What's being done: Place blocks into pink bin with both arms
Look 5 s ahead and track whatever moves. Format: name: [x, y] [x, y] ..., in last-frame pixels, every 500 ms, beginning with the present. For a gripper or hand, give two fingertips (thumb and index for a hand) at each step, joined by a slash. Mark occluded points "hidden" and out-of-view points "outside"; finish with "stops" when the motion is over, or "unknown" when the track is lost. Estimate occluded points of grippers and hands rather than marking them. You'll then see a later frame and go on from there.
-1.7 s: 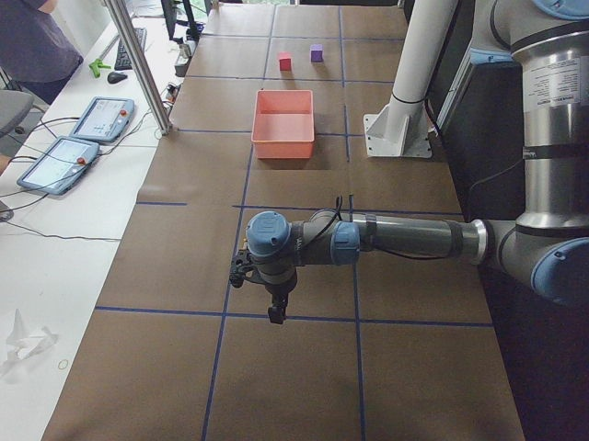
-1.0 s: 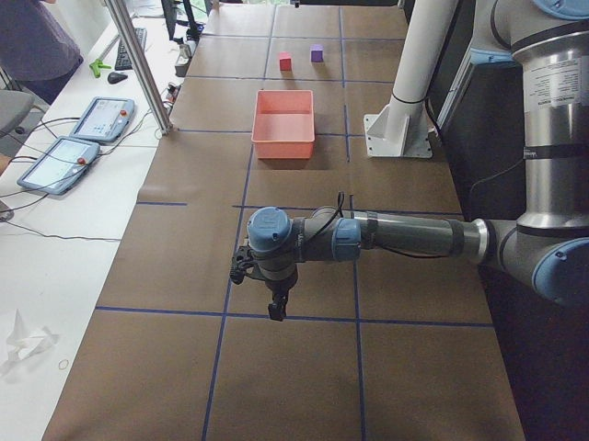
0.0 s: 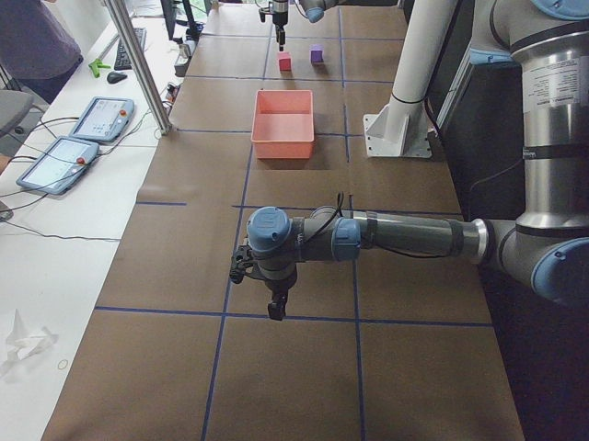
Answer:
red block: [284, 62] [283, 62] [282, 62] [277, 63] [271, 71] [278, 85] [294, 108] [290, 117] stops
robot's left gripper: [283, 315]/[290, 283] [283, 315]/[290, 283] [283, 315]/[291, 283] [283, 315]/[291, 283] [280, 312]/[289, 280] [263, 298]/[275, 268] [249, 286]/[264, 258] [254, 271]/[261, 243] [261, 260]/[257, 235] [258, 255]/[252, 232] [263, 257]/[258, 236]
robot's right gripper: [282, 55]/[279, 47] [287, 63]/[284, 55] [290, 70]/[287, 61] [282, 72]/[280, 66] [273, 80]/[274, 75] [286, 98]/[288, 92] [298, 112]/[300, 103] [289, 103]/[291, 92] [275, 85]/[276, 74] [272, 79]/[272, 68] [273, 78]/[273, 68]

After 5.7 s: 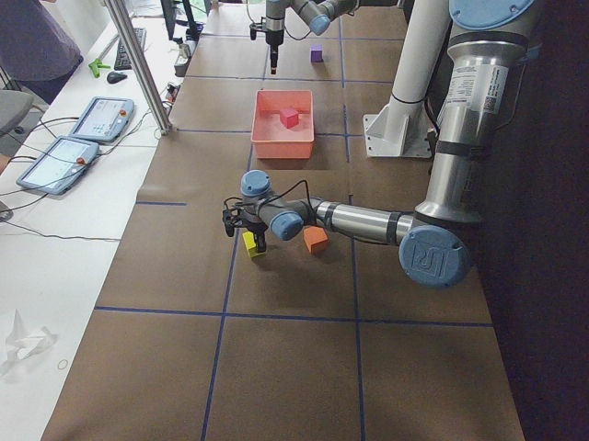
yellow block: [254, 243] [250, 200] [246, 157] [261, 130] [279, 119] [283, 125] [288, 131] [288, 131] [288, 131] [288, 131] hidden
robot's left gripper: [261, 254]/[258, 239] [250, 215]/[249, 201] [246, 163]/[246, 150] [271, 130]/[271, 120] [284, 129]/[283, 112] [284, 127]/[284, 110] [285, 129]/[284, 112] [285, 129]/[284, 112] [285, 131]/[285, 115] [285, 137]/[288, 121] [270, 161]/[279, 145]
robot's right gripper: [274, 77]/[274, 67] [277, 75]/[276, 65] [281, 61]/[279, 51] [289, 40]/[284, 31] [299, 37]/[294, 28] [302, 48]/[299, 40] [311, 55]/[309, 46] [319, 58]/[316, 49] [316, 61]/[314, 56] [304, 70]/[303, 64] [288, 78]/[288, 72]

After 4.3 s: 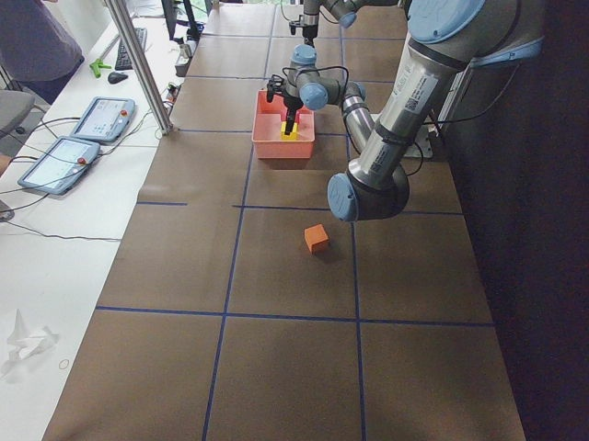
purple block: hidden hidden [277, 85] [275, 97] [272, 109] [271, 117] stops
orange block: [316, 239] [316, 239] [316, 239] [316, 239] [316, 239] [316, 239] [316, 239] [316, 239] [315, 236] [314, 233] [310, 219]
robot's left gripper: [286, 135]/[288, 118] [277, 150]/[284, 134] [261, 180]/[273, 163] [262, 189]/[274, 171] [276, 219]/[286, 199] [299, 239]/[297, 216] [317, 240]/[311, 218] [322, 248]/[316, 226] [324, 254]/[318, 234] [323, 253]/[320, 239] [316, 228]/[313, 214]
robot's right gripper: [310, 66]/[308, 61] [293, 75]/[292, 69] [278, 93]/[280, 86] [273, 109]/[275, 97] [273, 104]/[275, 92] [276, 100]/[278, 88] [279, 98]/[280, 86] stops

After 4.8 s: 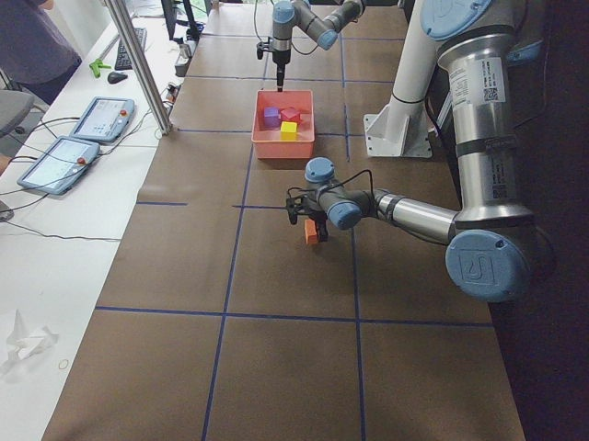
orange block: [314, 232] [301, 194] [288, 156] [275, 118] hidden hidden hidden [270, 139] stops
green-handled reacher tool: [102, 59] [101, 58] [100, 58] [99, 57] [93, 41] [87, 25] [65, 20] [48, 20] [42, 32] [36, 44] [46, 28]
hand on the left: outside outside outside [102, 52]/[101, 61] [96, 36]/[94, 45] [90, 20]/[87, 28] [66, 14]/[62, 22] [49, 18]/[45, 26] [47, 43]/[44, 51] [44, 68]/[42, 76] [45, 47]/[45, 56]
hand on the right: outside outside outside outside outside outside outside outside outside [40, 8]/[46, 10] [55, 11]/[61, 14]
robot's left gripper: [320, 241]/[317, 227] [302, 193]/[300, 179] [289, 143]/[288, 131] [279, 129]/[279, 118] [276, 142]/[278, 126] [263, 163]/[271, 146] [240, 210]/[255, 190] [246, 286]/[261, 258] [274, 327]/[283, 293] [287, 339]/[295, 305] [288, 339]/[295, 305]
robot's right gripper: [280, 95]/[281, 84] [279, 87]/[279, 76] [279, 72]/[277, 62] [281, 65]/[278, 55] [282, 62]/[278, 52] [285, 40]/[280, 31] [298, 13]/[291, 5] [309, 5]/outside stops

